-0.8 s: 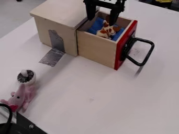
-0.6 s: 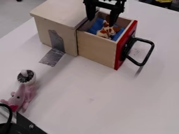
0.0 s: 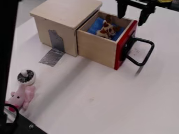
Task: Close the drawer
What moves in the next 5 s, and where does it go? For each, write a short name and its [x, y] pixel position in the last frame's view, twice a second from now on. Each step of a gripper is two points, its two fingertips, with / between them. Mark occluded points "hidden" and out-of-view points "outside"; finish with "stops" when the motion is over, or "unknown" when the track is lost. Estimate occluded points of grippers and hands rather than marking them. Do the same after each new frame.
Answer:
wooden drawer with red front and black handle: [110, 40] [110, 40] [110, 40] [115, 38] [109, 40] [108, 40] [102, 38] [96, 36] [89, 34] [85, 32] [81, 31]
brown and white plush dog: [108, 29] [108, 29] [108, 29] [115, 27] [107, 29] [106, 29] [100, 27] [94, 26] [87, 25] [83, 24] [82, 24]
blue cloth: [105, 30] [105, 30] [105, 30] [113, 28] [105, 30] [104, 30] [99, 28] [92, 27] [85, 25] hidden hidden
black robot gripper: [120, 18]/[140, 25] [140, 28]/[159, 37] [151, 41]/[171, 52] [146, 57]/[164, 68] [141, 59]/[158, 69] [141, 57]/[149, 61] [135, 55]/[141, 58] [128, 53]/[134, 55] [121, 50]/[126, 53] [117, 49]/[122, 51] [113, 48]/[118, 50]

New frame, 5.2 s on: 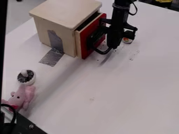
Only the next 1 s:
wooden drawer with red front and black handle: [79, 31] [73, 29] [72, 29]
black robot gripper: [109, 47]/[115, 49] [104, 45]/[109, 46] [100, 46]/[106, 48]

